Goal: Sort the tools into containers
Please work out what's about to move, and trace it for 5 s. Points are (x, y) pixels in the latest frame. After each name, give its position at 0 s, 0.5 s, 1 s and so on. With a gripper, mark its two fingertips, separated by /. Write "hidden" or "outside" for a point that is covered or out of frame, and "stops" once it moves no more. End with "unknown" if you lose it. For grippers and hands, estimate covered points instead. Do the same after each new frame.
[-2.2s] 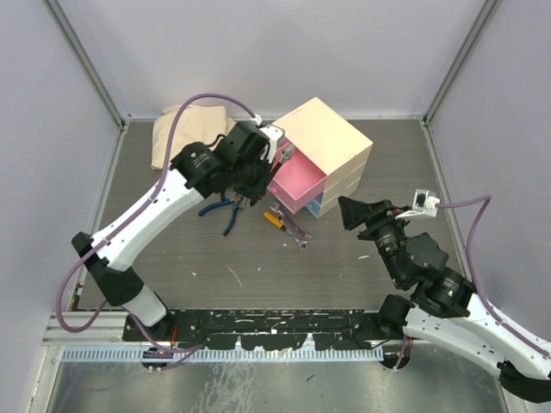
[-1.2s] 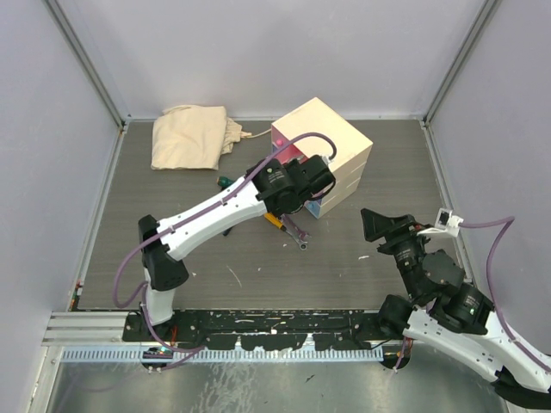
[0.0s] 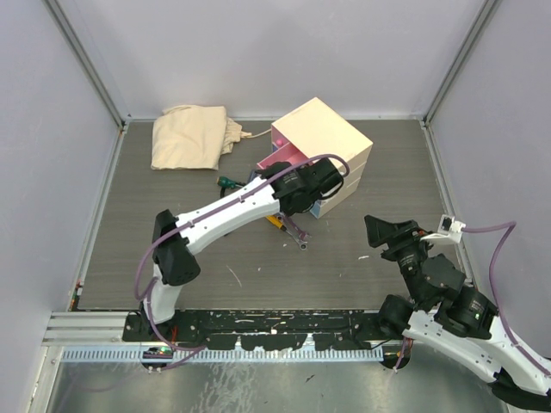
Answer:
robot's left gripper: (269, 169)/(269, 170) (275, 163)/(274, 165) (281, 155)/(280, 164) (283, 153)/(283, 169) (271, 133)/(274, 153) (260, 133)/(268, 152) (211, 131)/(232, 138) (234, 148)/(247, 150) (247, 154)/(256, 156) (256, 156)/(261, 157) (263, 154)/(265, 155)

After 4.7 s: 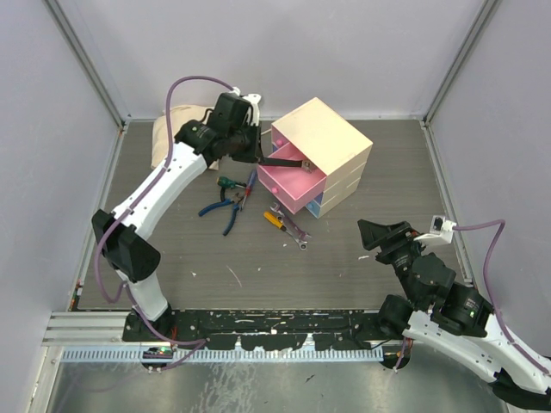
black-handled adjustable wrench: (286, 163) (290, 163) (295, 169) (297, 174) (298, 176) (298, 176) (298, 176) (298, 176) (298, 176) (299, 175) (311, 168)
pink drawer: (293, 177) (293, 177) (293, 177) (293, 177) (293, 177) (293, 177) (293, 177) (293, 177) (293, 177) (294, 176) (301, 169)
robot's left gripper: (259, 157)/(262, 158) (264, 154)/(267, 154) (270, 159)/(275, 160) (267, 136)/(280, 139) (232, 152)/(254, 157) (227, 177)/(249, 181) (245, 185)/(262, 188) (260, 188)/(276, 193) (266, 187)/(279, 193) (272, 187)/(284, 194) (283, 171)/(295, 179)
robot's right gripper: (359, 220)/(374, 228) (359, 220)/(374, 228) (359, 220)/(373, 228) (358, 220)/(373, 228) (338, 195)/(367, 197) (335, 139)/(364, 141) (343, 111)/(366, 114) (334, 110)/(350, 112) (330, 116)/(344, 118) (329, 120)/(343, 121) (328, 125)/(341, 126)

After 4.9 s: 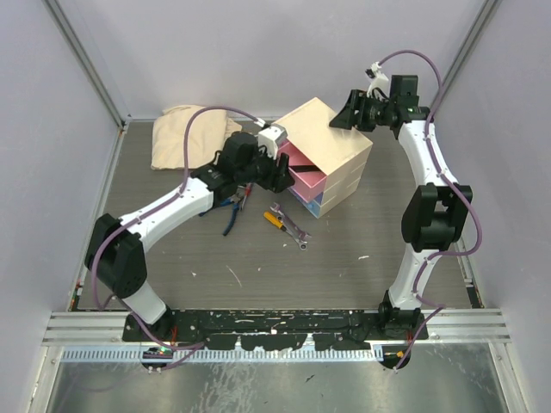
pink drawer: (300, 170) (303, 160) (304, 157) (304, 157) (304, 157) (304, 157) (307, 157) (308, 157) (308, 157) (308, 157) (298, 161)
robot's left gripper: (281, 173)/(294, 180) (294, 161)/(308, 168) (292, 161)/(309, 169) (251, 169)/(274, 179) (207, 188)/(234, 195) (197, 193)/(225, 199) (195, 193)/(224, 199) (203, 194)/(230, 196) (220, 193)/(244, 191) (227, 195)/(249, 191) (246, 188)/(264, 185)
robot's right gripper: (329, 125)/(341, 126) (325, 126)/(339, 126) (325, 124)/(342, 125) (338, 109)/(362, 110) (287, 149)/(311, 141) (290, 198)/(311, 191) (300, 180)/(323, 176) (321, 131)/(345, 127) (348, 114)/(367, 119) (340, 116)/(353, 121) (336, 131)/(348, 135)

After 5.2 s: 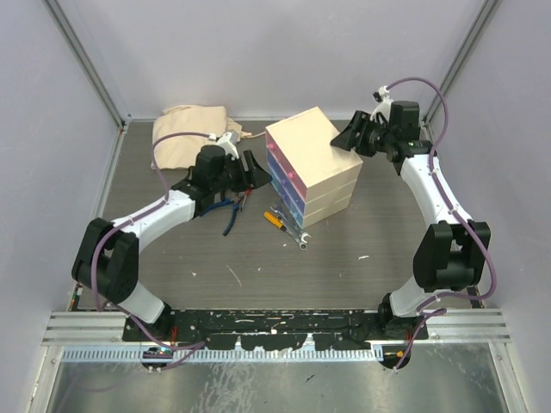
purple-blue drawer: (287, 182) (287, 182) (287, 182) (286, 182) (284, 182) (280, 183) (276, 186) (274, 189) stops
robot's left gripper: (257, 181)/(271, 178) (277, 183)/(285, 183) (282, 181)/(287, 181) (284, 182)/(288, 182) (283, 182)/(285, 182) (270, 185)/(271, 185) (263, 192)/(265, 193) (259, 196)/(261, 197) stops
robot's right gripper: (331, 143)/(344, 146) (330, 145)/(343, 148) (330, 145)/(342, 148) (329, 145)/(342, 148) (329, 145)/(342, 148) (328, 144)/(342, 147) (327, 144)/(341, 147) (328, 143)/(347, 146) (308, 125)/(335, 119) (276, 159)/(298, 143) (280, 163)/(301, 147)

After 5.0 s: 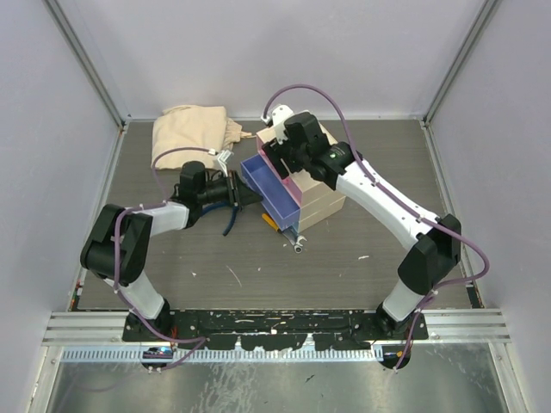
pink drawer: (285, 167) (284, 167) (283, 168) (283, 167) (299, 159) (315, 151) stops
cream drawer cabinet: (307, 169) (305, 170) (304, 170) (305, 170) (320, 162) (336, 155) stops
purple-blue drawer: (271, 192) (268, 194) (265, 194) (262, 194) (276, 185) (292, 176) stops
robot's left gripper: (259, 197)/(261, 198) (254, 201)/(256, 202) (246, 206)/(248, 207) (238, 209)/(241, 209) (231, 209)/(240, 210) (218, 214)/(230, 214) (206, 211)/(221, 208) (198, 208)/(216, 203) (201, 204)/(219, 200) (228, 202)/(240, 201) (234, 206)/(246, 207)
robot's right gripper: (280, 163)/(301, 148) (280, 164)/(300, 150) (280, 164)/(300, 150) (280, 163)/(299, 149) (284, 158)/(304, 144) (311, 145)/(333, 134) (313, 138)/(338, 127) (321, 144)/(349, 138) (328, 188)/(354, 185) (330, 213)/(354, 211) (330, 219)/(354, 219)

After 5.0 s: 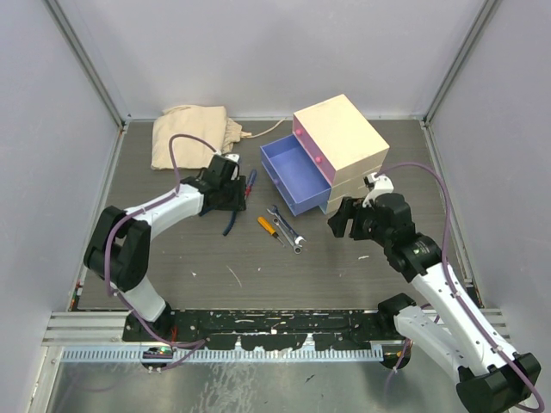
blue-handled pliers: (224, 212) (224, 212) (223, 212) (220, 213) (223, 211) (250, 195) (278, 179) (285, 175) (289, 175) (286, 191) (283, 207)
robot's left gripper: (232, 206)/(245, 207) (226, 217)/(238, 219) (227, 225)/(233, 226) (228, 231)/(230, 231) (224, 222)/(227, 222) (257, 199)/(259, 200) (272, 190)/(273, 192) (274, 193)/(274, 196) (272, 183)/(272, 185) (264, 199)/(264, 201) (262, 216)/(261, 219)
robot's right gripper: (330, 220)/(354, 219) (328, 222)/(350, 221) (326, 224)/(349, 223) (326, 223)/(348, 222) (330, 217)/(353, 218) (335, 214)/(358, 216) (339, 217)/(363, 219) (341, 221)/(365, 224) (343, 225)/(367, 228) (326, 203)/(344, 195) (281, 234)/(288, 205)

